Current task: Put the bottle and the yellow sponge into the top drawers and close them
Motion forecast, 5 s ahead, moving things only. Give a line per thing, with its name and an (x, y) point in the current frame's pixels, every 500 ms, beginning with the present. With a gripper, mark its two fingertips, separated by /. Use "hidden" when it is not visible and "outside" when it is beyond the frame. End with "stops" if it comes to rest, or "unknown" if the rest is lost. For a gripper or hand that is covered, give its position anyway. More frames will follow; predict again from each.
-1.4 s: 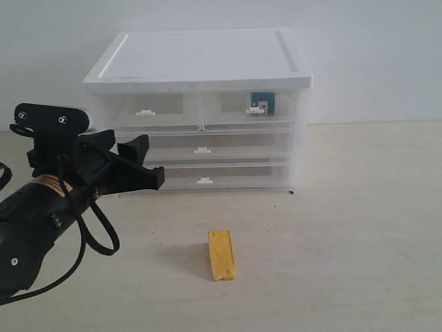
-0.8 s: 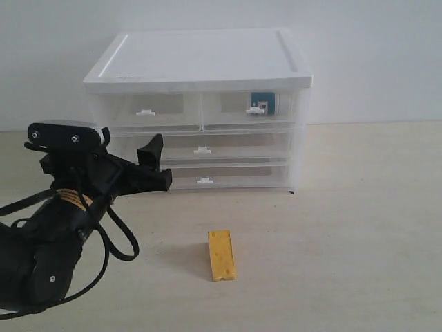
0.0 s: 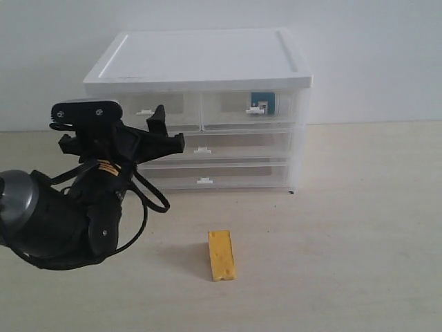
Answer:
small clear plastic drawer: (151, 105) (151, 105) (151, 105) (145, 113) (136, 125) (132, 134) (132, 138) stops
robot's left gripper: (118, 110)/(162, 109) (124, 112)/(168, 113) (128, 111)/(154, 113) (132, 121)/(152, 121) (119, 143)/(141, 144) (119, 157)/(142, 157) (96, 163)/(160, 163) (99, 195)/(160, 205) (237, 295)/(239, 300) outside (167, 262)/(226, 302)

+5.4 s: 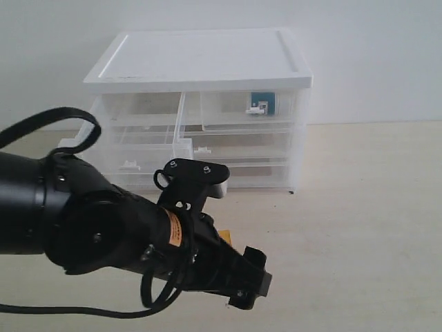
yellow sponge: (221, 255) (221, 255) (221, 255) (221, 255) (222, 255) (244, 257) (278, 260) (271, 226) (204, 139) (136, 51) (105, 65)
robot's left gripper: (204, 260)/(266, 286) (168, 235)/(229, 251) (188, 239)/(252, 242) (201, 242)/(262, 246) (191, 241)/(247, 244) (206, 246)/(230, 248) (244, 252)/(269, 258) (328, 239)/(358, 258) (305, 110)/(329, 134) (138, 28)/(159, 42) (36, 14)/(64, 28)

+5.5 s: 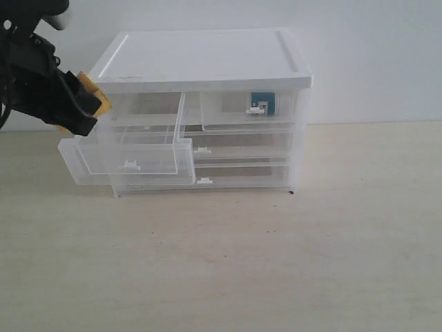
yellow sponge: (83, 105) (135, 105) (132, 112) (137, 127) (139, 143) (139, 142) (139, 140) (141, 131) (144, 116) (148, 103) (149, 102)
small clear plastic drawer: (132, 139) (132, 139) (132, 139) (132, 139) (132, 139) (132, 139) (132, 139) (135, 132) (141, 120) (148, 109) (149, 107)
robot's left gripper: (71, 83)/(92, 99) (133, 89)/(140, 109) (125, 94)/(134, 110) (134, 96)/(145, 112) (124, 88)/(144, 115) (92, 92)/(93, 94) (107, 173)/(108, 176) (120, 158)/(121, 160) (127, 130)/(129, 132) (129, 108)/(131, 109) (130, 108)/(132, 109)

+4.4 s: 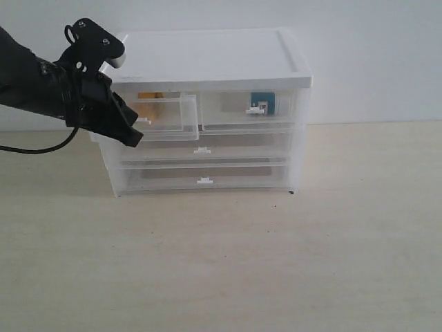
robot's left gripper: (131, 115)/(133, 117) (130, 108)/(132, 110) (123, 93)/(125, 95) (48, 126)/(50, 127) outside outside outside outside outside stops

